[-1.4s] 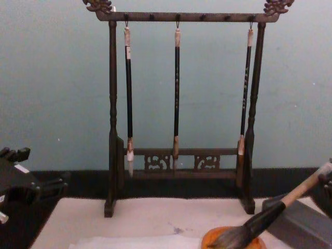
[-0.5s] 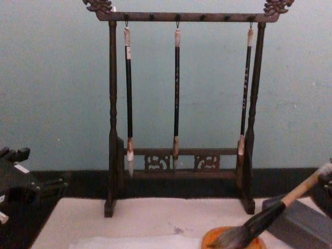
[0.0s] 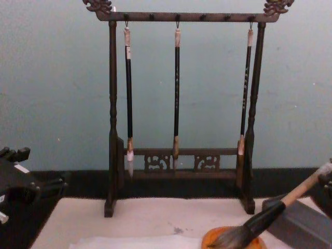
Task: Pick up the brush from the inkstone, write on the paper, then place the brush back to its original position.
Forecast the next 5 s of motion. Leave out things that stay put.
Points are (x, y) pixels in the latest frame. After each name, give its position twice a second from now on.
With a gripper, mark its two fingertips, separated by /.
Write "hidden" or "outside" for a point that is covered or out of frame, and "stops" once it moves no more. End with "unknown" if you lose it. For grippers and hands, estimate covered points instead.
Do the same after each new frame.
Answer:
large calligraphy brush with wooden handle: (269, 213) (269, 213) (269, 213) (269, 213) (269, 213) (269, 213) (269, 213) (269, 213) (269, 213) (268, 210) (261, 190)
right gripper: (321, 179)/(331, 162) outside outside outside outside (305, 160)/(326, 179) (303, 161)/(323, 178) (300, 163)/(320, 178) (297, 164)/(316, 177) (300, 166)/(307, 168) (293, 142)/(297, 147)

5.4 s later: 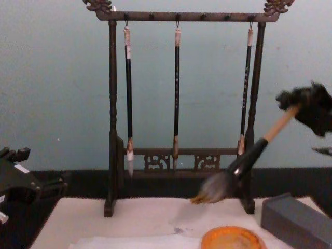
large calligraphy brush with wooden handle: (249, 157) (213, 128) (209, 152) (208, 156) (208, 156) (195, 167) (183, 178) (173, 182) (169, 175) (159, 175) (157, 188)
right gripper: (279, 99)/(284, 104) (205, 48)/(215, 49) (189, 78)/(198, 76) (185, 83)/(194, 81) (185, 83)/(194, 80) (169, 95)/(178, 91) (153, 106)/(162, 102) (142, 111)/(152, 106) (139, 104)/(148, 100) (130, 103)/(140, 99) (123, 117)/(133, 113)

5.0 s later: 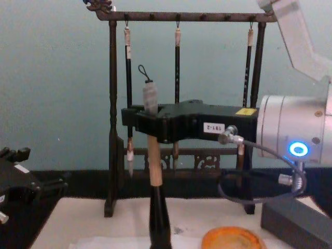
large calligraphy brush with wooden handle: (157, 188) (177, 190) (168, 173) (149, 176) (154, 187) (164, 190) (172, 186) (181, 182) (201, 168) (228, 147) (255, 139)
right gripper: (123, 117)/(133, 113) (136, 124)/(145, 118) (137, 102)/(147, 98) (123, 101)/(133, 99) (121, 116)/(130, 112) (127, 121)/(136, 116) (136, 117)/(145, 113) (145, 114)/(154, 110) (173, 96)/(182, 94) (214, 69)/(223, 69) (266, 60)/(274, 64)

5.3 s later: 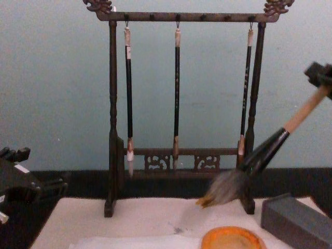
large calligraphy brush with wooden handle: (270, 146) (280, 178) (274, 188) (270, 196) (271, 203) (271, 208) (271, 209) (270, 210) stops
right gripper: (308, 72)/(313, 78) (316, 105)/(320, 113) (305, 124)/(309, 131) (298, 139)/(303, 146) (299, 149)/(303, 155) (300, 155)/(305, 162) (300, 156)/(307, 164) (301, 157)/(310, 167) (299, 155)/(313, 172) (297, 148)/(317, 181) (301, 149)/(320, 183)

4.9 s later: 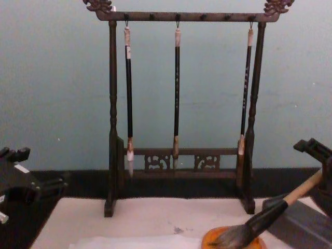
right gripper: (296, 146)/(317, 182) (318, 158)/(331, 189) (298, 135)/(331, 150) (289, 184)/(323, 178) (292, 185)/(325, 178) stops

